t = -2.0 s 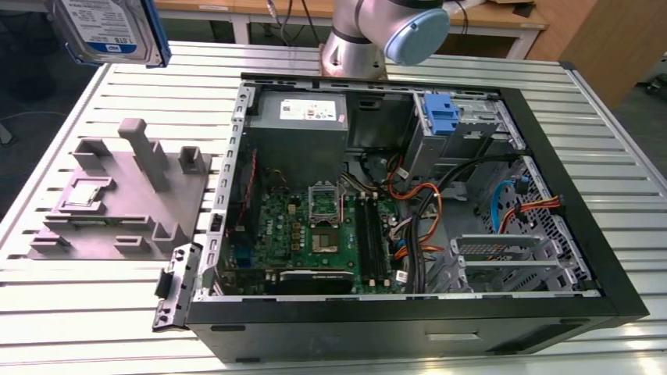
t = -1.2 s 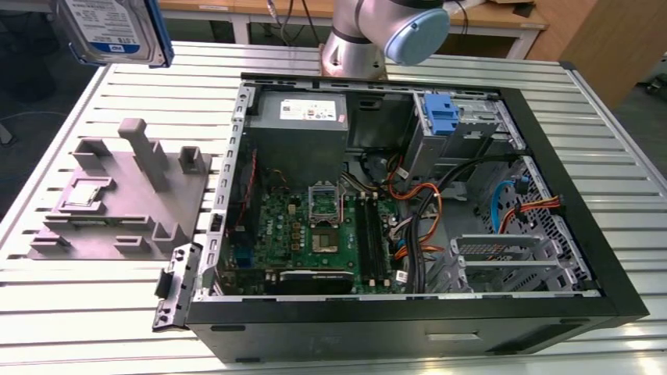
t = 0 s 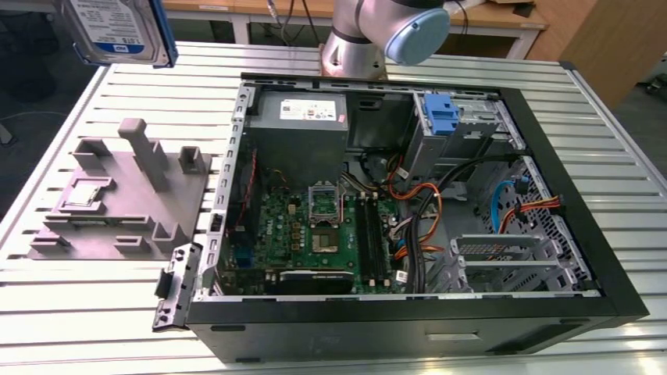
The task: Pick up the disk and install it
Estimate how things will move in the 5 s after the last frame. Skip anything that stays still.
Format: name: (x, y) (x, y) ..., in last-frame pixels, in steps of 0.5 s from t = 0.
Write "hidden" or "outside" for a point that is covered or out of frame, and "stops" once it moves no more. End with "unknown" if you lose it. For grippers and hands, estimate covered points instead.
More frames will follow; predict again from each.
hard drive in blue caddy: (115, 28) (116, 28) (117, 28) (119, 28) (120, 28) (122, 28) (123, 28) (124, 28) stops

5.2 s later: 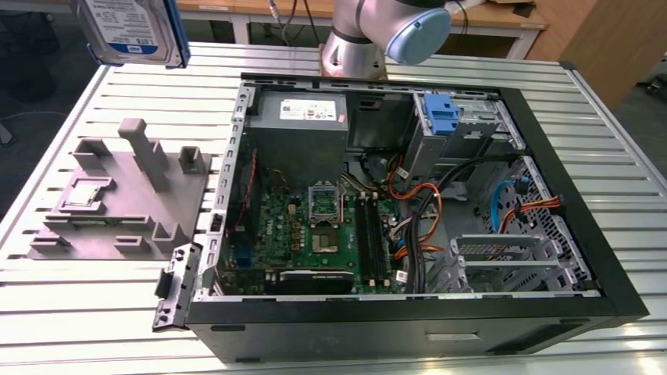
hard drive in blue caddy: (129, 28) (131, 28) (132, 28) (134, 28) (135, 29) (137, 29) (138, 29) (140, 29) stops

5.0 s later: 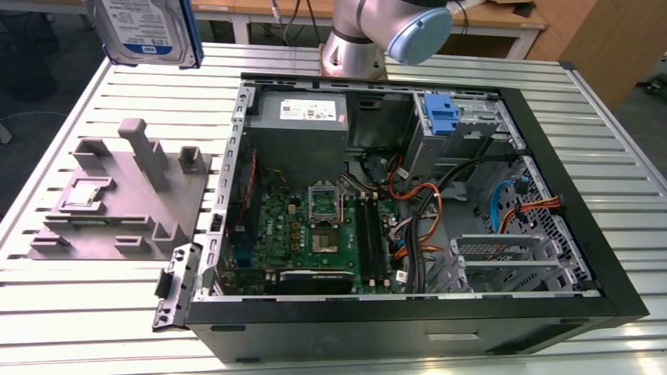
hard drive in blue caddy: (144, 29) (145, 29) (145, 29) (146, 29) (147, 29) (149, 29) (151, 29) (154, 29) (157, 29) (160, 29) (162, 29)

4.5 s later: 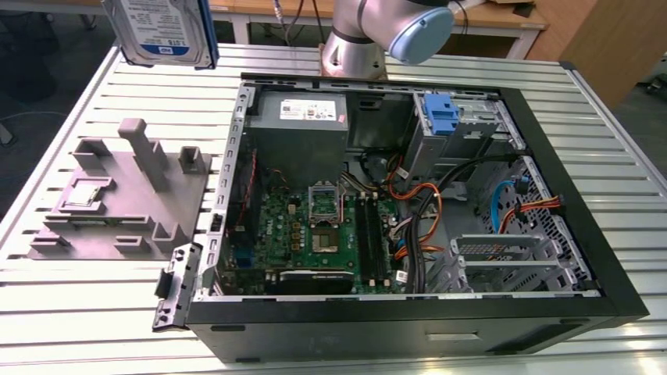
hard drive in blue caddy: (160, 29) (162, 29) (164, 29) (164, 30) (165, 30) (167, 31) (168, 31) (171, 31) (173, 31) stops

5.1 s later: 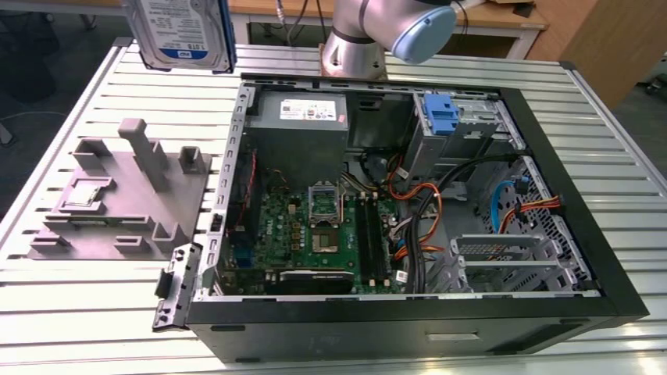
hard drive in blue caddy: (179, 31) (181, 31) (184, 31) (187, 31) (188, 31) (191, 31) (193, 31) (196, 31) stops

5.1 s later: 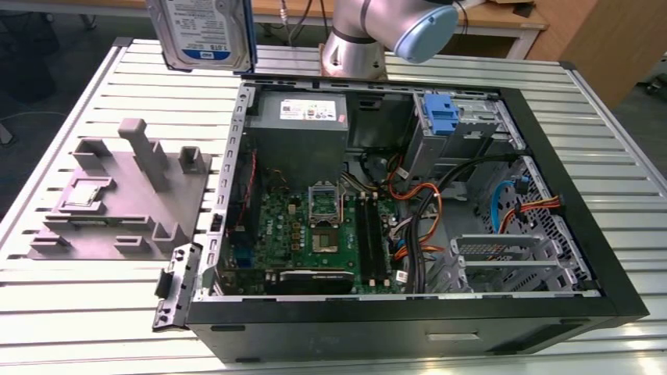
hard drive in blue caddy: (201, 31) (204, 31) (207, 31) (209, 31) (212, 31) (213, 31) (211, 33) (211, 36) (212, 40) (233, 41) (255, 41)

